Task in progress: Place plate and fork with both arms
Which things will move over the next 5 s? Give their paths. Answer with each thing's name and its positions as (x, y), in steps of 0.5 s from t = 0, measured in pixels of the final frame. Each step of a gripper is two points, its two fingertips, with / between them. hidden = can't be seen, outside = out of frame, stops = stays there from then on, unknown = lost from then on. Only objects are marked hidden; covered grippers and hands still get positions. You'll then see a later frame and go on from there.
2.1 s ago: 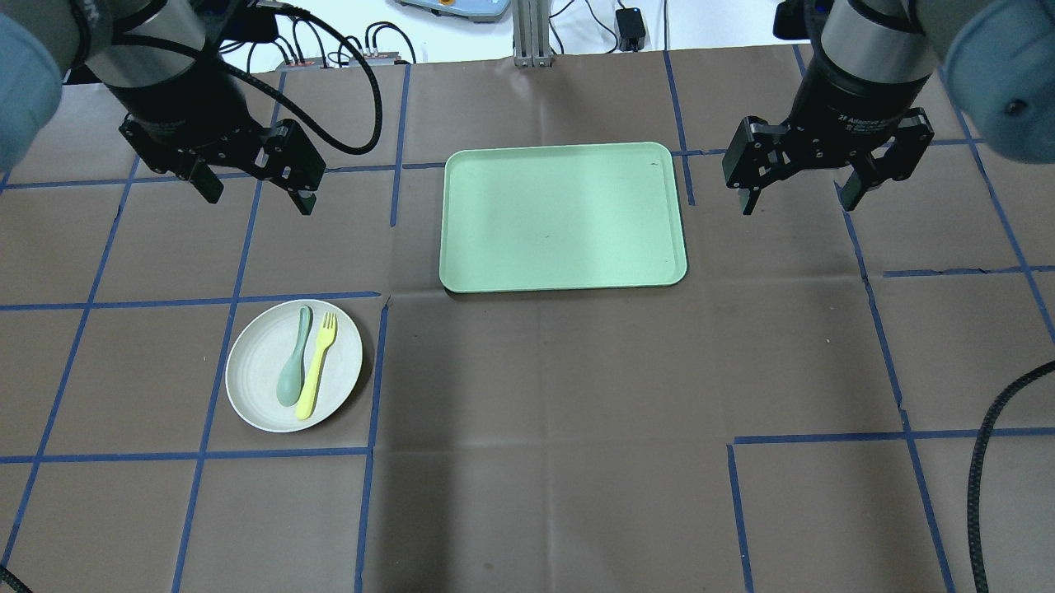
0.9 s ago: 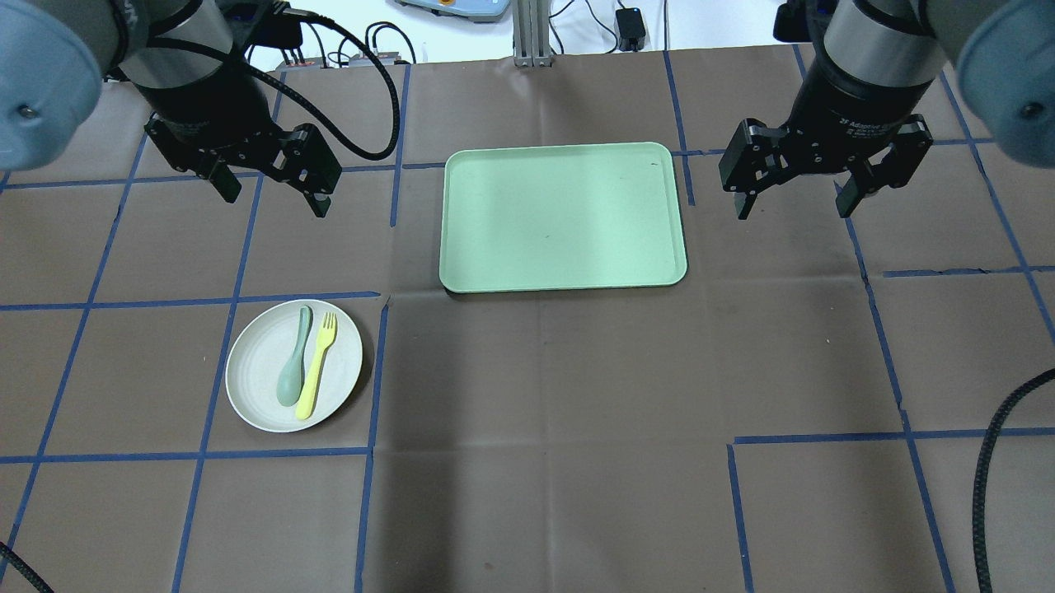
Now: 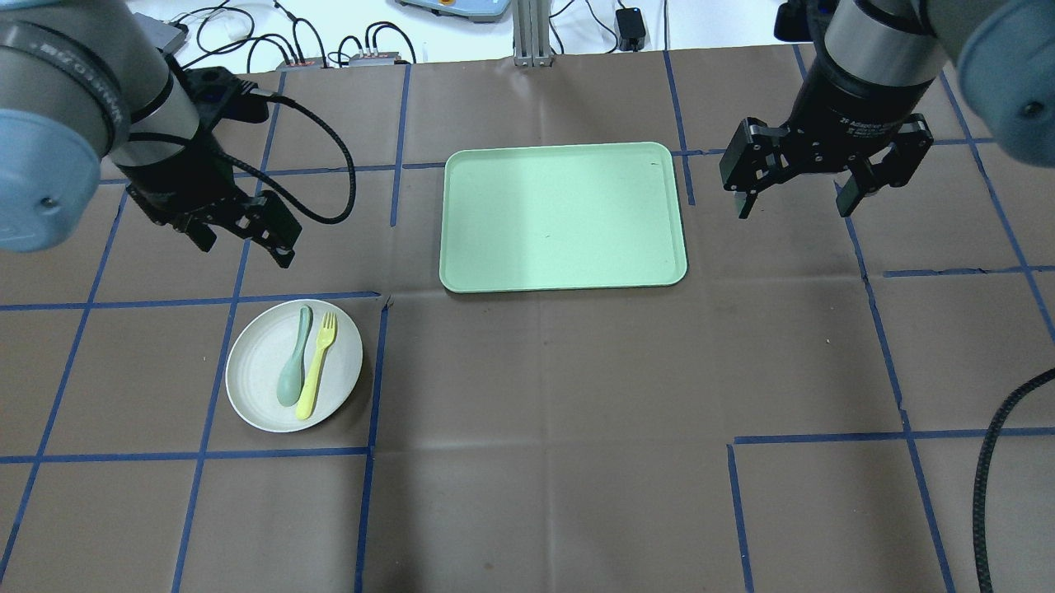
white round plate: (293, 366) (293, 366) (293, 366) (293, 366) (293, 366) (293, 366) (293, 366) (295, 366) (306, 357) (341, 324) (420, 275)
yellow plastic fork: (316, 366) (316, 366) (316, 366) (316, 366) (316, 366) (316, 366) (316, 366) (318, 366) (329, 357) (364, 326) (440, 278)
pale green spoon: (293, 359) (293, 359) (293, 359) (293, 359) (293, 359) (293, 359) (293, 359) (295, 359) (306, 351) (341, 319) (418, 273)
robot's left gripper: (213, 247)/(285, 261) (166, 304)/(230, 314) (171, 347)/(229, 355) (194, 359)/(244, 363) (207, 364)/(251, 366) (209, 369)/(252, 367) (214, 374)/(255, 370) (229, 376)/(254, 372) (245, 369)/(249, 368) (276, 330)/(279, 330) (370, 253)/(373, 252)

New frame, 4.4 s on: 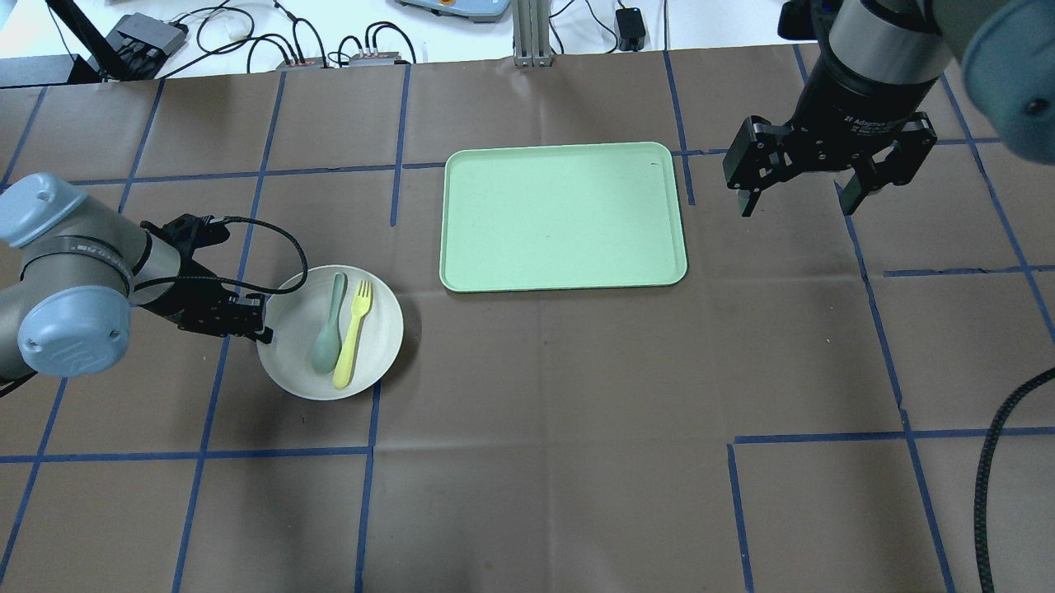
white round plate: (330, 331) (409, 282) (487, 234) (537, 203) (543, 199) stops
yellow plastic fork: (353, 333) (429, 285) (505, 237) (553, 206) (560, 202) stops
pale green spoon: (330, 326) (407, 279) (485, 233) (534, 203) (540, 201) stops
robot's left gripper: (267, 339)/(270, 338) (356, 265)/(358, 264) (452, 208)/(455, 208) (475, 206)/(477, 206) (484, 200)/(487, 200) (466, 198)/(504, 186) (406, 170)/(469, 160) (332, 170)/(413, 176) (309, 244)/(392, 253) (298, 265)/(380, 274) (298, 266)/(380, 275)
robot's right gripper: (747, 209)/(839, 208) (747, 209)/(839, 208) (747, 209)/(839, 208) (747, 209)/(840, 209) (746, 208)/(838, 207) (744, 208)/(836, 207) (745, 203)/(837, 201) (738, 186)/(828, 184) (676, 142)/(761, 141) (588, 120)/(661, 118) (553, 150)/(619, 149)

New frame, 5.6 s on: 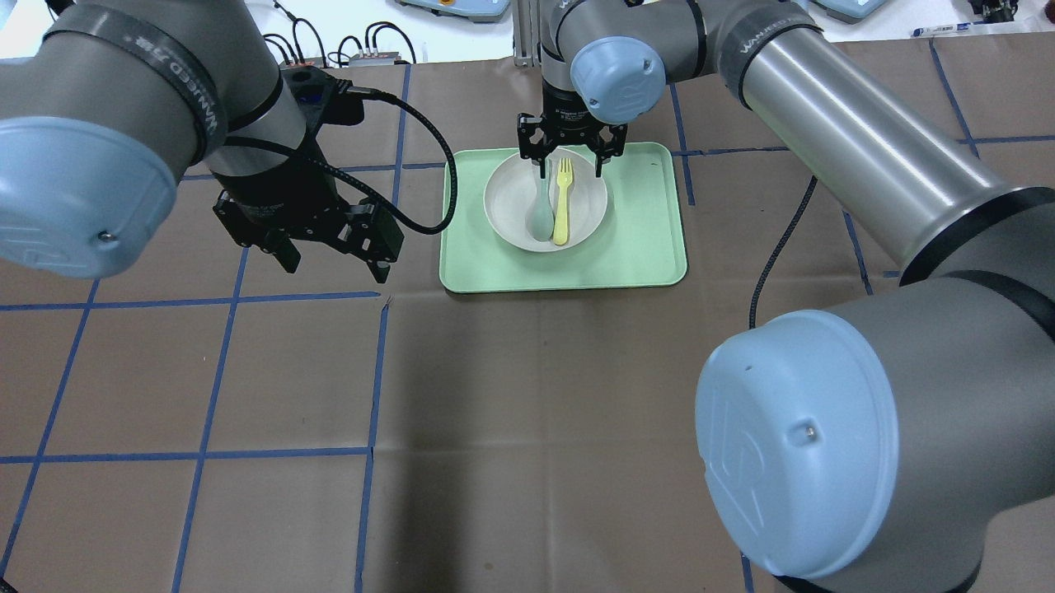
yellow plastic fork: (562, 201) (562, 201) (562, 201) (562, 201) (562, 201) (562, 201) (563, 200) (564, 200) (563, 192) (568, 180) (612, 174)
robot's right gripper: (548, 171)/(599, 170) (549, 185)/(584, 184) (547, 193)/(577, 192) (551, 199)/(579, 198) (552, 198)/(579, 197) (554, 201)/(580, 200) (554, 202)/(579, 201) (560, 201)/(573, 200) (561, 192)/(570, 191) (562, 178)/(572, 177) (600, 166)/(610, 166)

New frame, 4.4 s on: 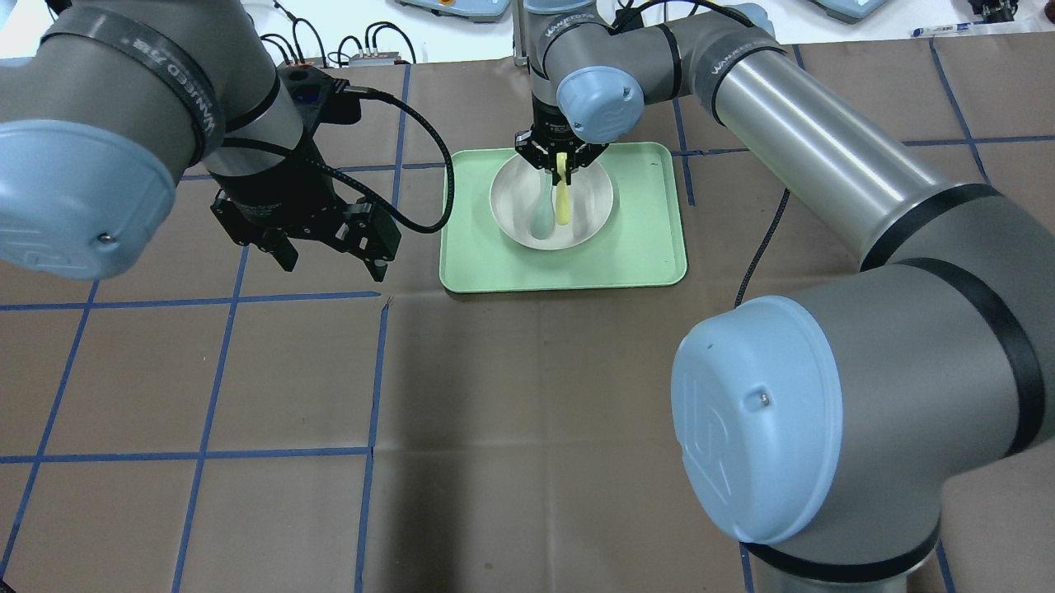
yellow plastic fork: (562, 181) (605, 174) (638, 174) (646, 191) (651, 203) stops
robot's right gripper: (561, 179)/(570, 179) (592, 167)/(602, 167) (641, 174)/(651, 173) (649, 200)/(658, 200) (648, 202)/(658, 201) (643, 191)/(673, 189) (657, 165)/(721, 158) (719, 162)/(799, 152) (746, 207)/(836, 197) (739, 231)/(828, 223) (736, 231)/(825, 224)

